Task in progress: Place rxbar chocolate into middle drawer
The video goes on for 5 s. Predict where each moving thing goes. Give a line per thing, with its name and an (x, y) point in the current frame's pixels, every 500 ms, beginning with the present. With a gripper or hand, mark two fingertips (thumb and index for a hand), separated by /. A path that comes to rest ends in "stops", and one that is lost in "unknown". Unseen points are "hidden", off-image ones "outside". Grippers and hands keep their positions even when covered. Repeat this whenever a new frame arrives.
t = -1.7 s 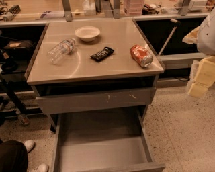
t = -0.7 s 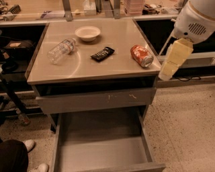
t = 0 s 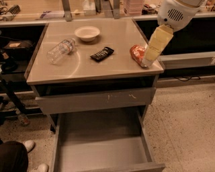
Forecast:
robot gripper with yellow fingers: (146, 64)/(155, 38) (126, 61)/(138, 37) (97, 51)/(112, 34) (95, 52)/(110, 34) (93, 51)/(108, 34) (90, 49)/(107, 34) (88, 47)/(106, 34) (90, 50)/(108, 37) (93, 52)/(110, 39) (92, 54)/(109, 40) (92, 56)/(108, 42)
human hand: outside outside outside outside outside outside (3, 108)/(17, 103) (5, 108)/(20, 103) (7, 109)/(21, 104) (8, 109)/(22, 105) (9, 110)/(23, 106)

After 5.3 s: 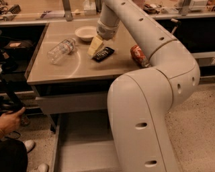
robot gripper with yellow fingers: (90, 58)/(106, 44) (89, 60)/(105, 45) (90, 64)/(106, 49) (92, 66)/(107, 50) (93, 66)/(107, 50) (96, 63)/(102, 54) (97, 62)/(101, 55) (97, 62)/(101, 55) (97, 62)/(101, 55) (98, 62)/(102, 55) (99, 64)/(103, 57)
human hand: (12, 112)/(25, 108) (15, 116)/(28, 113) (15, 121)/(28, 118) outside outside outside outside outside outside outside outside

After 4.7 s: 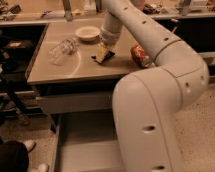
black rxbar chocolate bar: (103, 56) (104, 58) (105, 58) (107, 61) (111, 66) (116, 74) (121, 81) (123, 99) (120, 122) (119, 123) (116, 134)
robot gripper with yellow fingers: (99, 63)/(103, 56) (100, 65)/(104, 57) (101, 64)/(105, 57) (103, 67)/(107, 60) (106, 73)/(111, 65) (110, 81)/(115, 73) (115, 88)/(120, 80) (115, 106)/(120, 98) (112, 128)/(118, 120) (112, 129)/(117, 122) (109, 140)/(114, 132)

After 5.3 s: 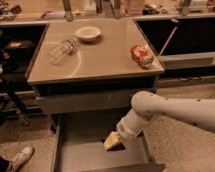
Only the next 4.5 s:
black rxbar chocolate bar: (113, 144) (110, 151) (109, 152) (108, 144) (106, 139) (107, 140) (106, 141) (106, 141) (106, 141) (106, 144)
robot gripper with yellow fingers: (106, 149)/(111, 143) (104, 156)/(109, 149) (102, 157)/(107, 150) (101, 147)/(106, 142) (100, 142)/(105, 137) (101, 142)/(105, 138) (100, 142)/(104, 139) (100, 142)/(104, 139) (100, 142)/(104, 139) (96, 139)/(106, 141)

